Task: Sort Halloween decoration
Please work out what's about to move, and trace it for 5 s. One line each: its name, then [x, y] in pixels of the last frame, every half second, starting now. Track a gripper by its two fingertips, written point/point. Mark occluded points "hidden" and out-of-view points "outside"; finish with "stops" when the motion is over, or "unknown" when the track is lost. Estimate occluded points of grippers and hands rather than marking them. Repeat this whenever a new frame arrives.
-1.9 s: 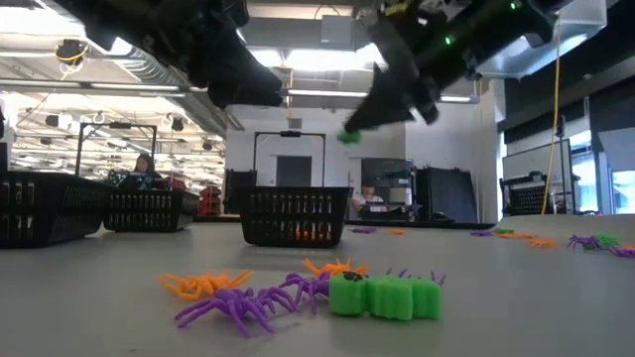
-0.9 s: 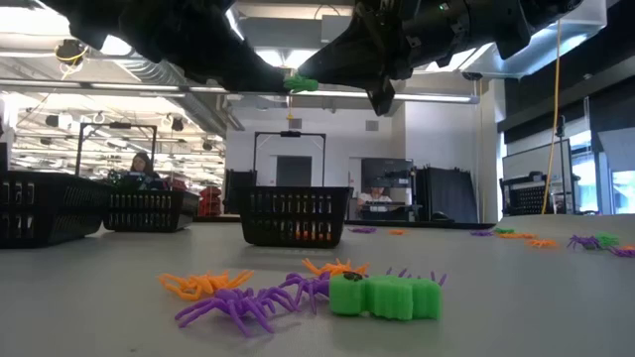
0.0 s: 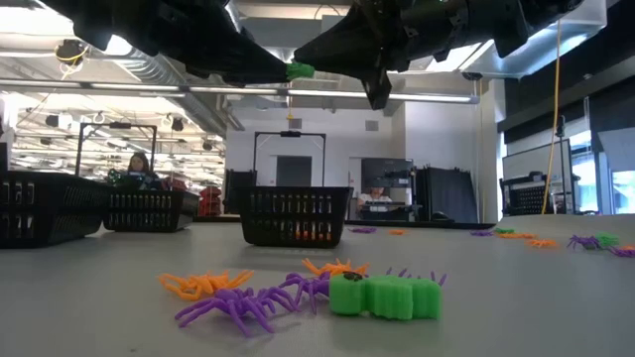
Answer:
green toy spider: [300, 70] [302, 70] [270, 104] [238, 137] hidden hidden hidden hidden [152, 220] stops
robot's left gripper: [289, 73]/[283, 68] [286, 73]/[285, 73] [276, 105]/[276, 105] [228, 142]/[228, 142] [181, 173]/[184, 174] [186, 169]/[193, 173] [241, 135]/[244, 136] [241, 121]/[242, 120] [226, 68]/[226, 66] [227, 59]/[226, 57] [226, 55]/[226, 52]
robot's right gripper: [295, 63]/[295, 63] [296, 64]/[296, 64] [299, 70]/[302, 80] [311, 72]/[313, 85] [312, 76]/[315, 89] [313, 84]/[317, 95] [373, 169]/[381, 168] [435, 188]/[443, 184] [499, 202]/[501, 202] [617, 184]/[608, 181] [621, 219]/[612, 215]

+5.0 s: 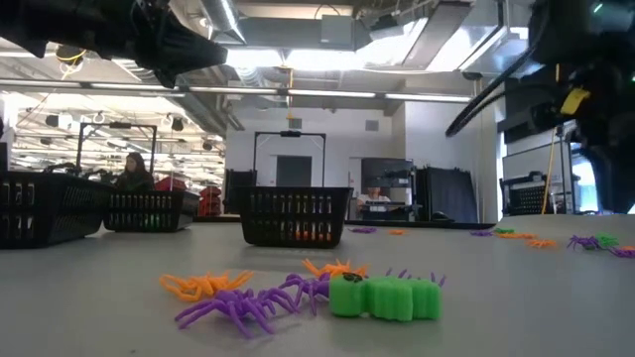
green toy figure: [605, 241] [590, 241] [575, 241] [564, 240] [556, 239] [554, 240] [550, 240] [526, 221] [458, 165] [372, 114] [296, 122]
robot's left gripper: [226, 55]/[226, 52] [226, 56]/[225, 54] [226, 56]/[225, 54] [226, 56]/[225, 54] [225, 57]/[225, 55] [225, 57]/[225, 55] [226, 57]/[225, 55] [226, 57]/[225, 55] [226, 58]/[225, 55] [232, 83]/[233, 77] [243, 117]/[248, 107]
robot's right gripper: [621, 219]/[612, 215] [613, 246]/[605, 243] [587, 244]/[582, 241] [583, 246]/[583, 246] [536, 206]/[536, 206] [556, 216]/[556, 216] [573, 258]/[576, 256] [550, 238]/[550, 238] [445, 155]/[445, 155] [368, 126]/[368, 126] [295, 130]/[296, 130]

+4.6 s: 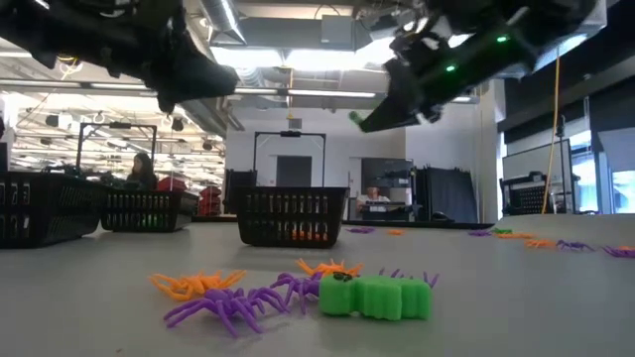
green toy figure: [358, 120] [281, 122] [255, 129] [254, 128] [254, 127] [254, 133] [220, 167] [177, 181] [160, 203] [147, 220] [147, 220]
robot's left gripper: [235, 91]/[237, 83] [244, 120]/[249, 110] [246, 121]/[251, 111] [243, 126]/[250, 117] [246, 125]/[249, 122] [245, 129]/[245, 129] [211, 160]/[211, 160] [169, 173]/[169, 173] [161, 177]/[169, 176] [212, 116]/[214, 109] [206, 84]/[206, 76]
robot's right gripper: [357, 131]/[357, 131] [283, 134]/[284, 134] [263, 139]/[264, 139] [257, 133]/[257, 133] [256, 133]/[257, 133] [265, 152]/[274, 147] [311, 152]/[322, 142] [380, 182]/[388, 174] [425, 171]/[434, 166] [437, 163]/[448, 159] [463, 154]/[471, 156]

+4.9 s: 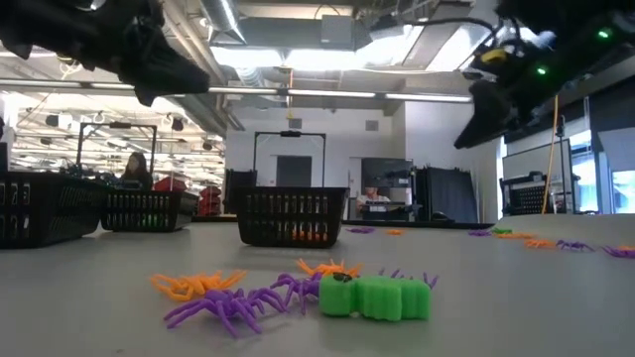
orange toy spider: [541, 243] [541, 243] [541, 243] [539, 243] [514, 226] [437, 145] [369, 94] [326, 94] [280, 205] [271, 232] [271, 232]
robot's right gripper: [456, 148]/[465, 148] [490, 177]/[490, 185] [533, 232]/[532, 235] [541, 256]/[540, 256] [510, 229]/[510, 229] [431, 142]/[431, 142] [368, 84]/[368, 84] [321, 90]/[321, 90] [324, 95]/[329, 102] [375, 173]/[386, 172] [391, 217]/[401, 217]

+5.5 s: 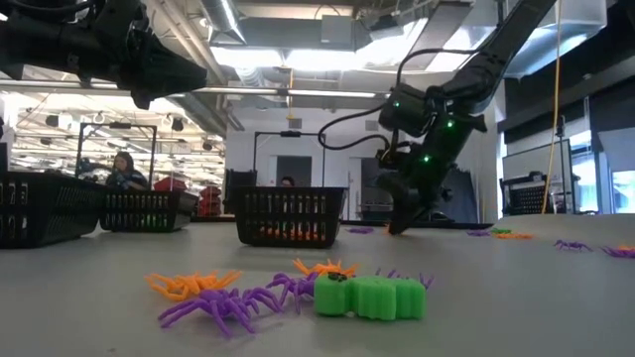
purple toy spider: [573, 245] [573, 245] [573, 245] [573, 245] [573, 245] [573, 245] [573, 245] [577, 245] [585, 246] [590, 247] [590, 247]
orange toy spider: [392, 229] [372, 191] [337, 133] [314, 143] [298, 197] [289, 230] stops
purple toy spider: [362, 230] [362, 230] [362, 230] [362, 230] [362, 230] [362, 230] [360, 230] [344, 202] [310, 135] [285, 90] [279, 88]
robot's left gripper: [205, 80]/[205, 73] [205, 84]/[205, 77] [204, 85]/[205, 78] [204, 85]/[205, 78] [204, 85]/[205, 78] [204, 86]/[205, 79] [203, 87]/[205, 81] [203, 90]/[205, 83] [205, 84]/[204, 76] [220, 66]/[216, 57] [253, 76]/[252, 69]
robot's right gripper: [394, 237]/[397, 237] [380, 199]/[380, 199] [323, 116]/[323, 117] [322, 110]/[324, 125] [352, 174]/[364, 181] [356, 216]/[368, 218] [360, 243]/[369, 243] [365, 233]/[365, 233] [323, 157]/[323, 157] [284, 97]/[284, 97] [279, 102]/[279, 102]

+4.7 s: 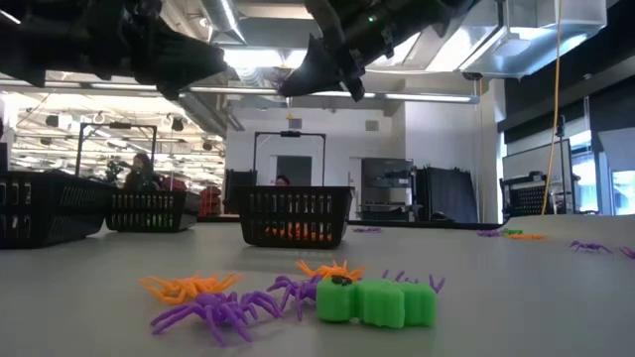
purple toy spider: [281, 84] [278, 90] [279, 91] [252, 86] [224, 80] [183, 85] [85, 135] hidden hidden hidden [34, 157]
robot's left gripper: [228, 62]/[224, 54] [266, 86]/[267, 78] [276, 90]/[281, 84] [278, 88]/[279, 85] [272, 100]/[272, 100] [156, 97]/[156, 97] [93, 136]/[93, 136] outside [27, 159]/[26, 159] [43, 157]/[43, 157] [30, 157]/[30, 157]
robot's right gripper: [282, 96]/[282, 96] [280, 104]/[280, 104] [279, 103]/[279, 103] [279, 103]/[279, 103] [290, 118]/[294, 122] [313, 124]/[321, 132] [293, 102]/[300, 111] [296, 106]/[304, 115] [292, 102]/[300, 111] [287, 95]/[295, 105] [288, 96]/[296, 106]

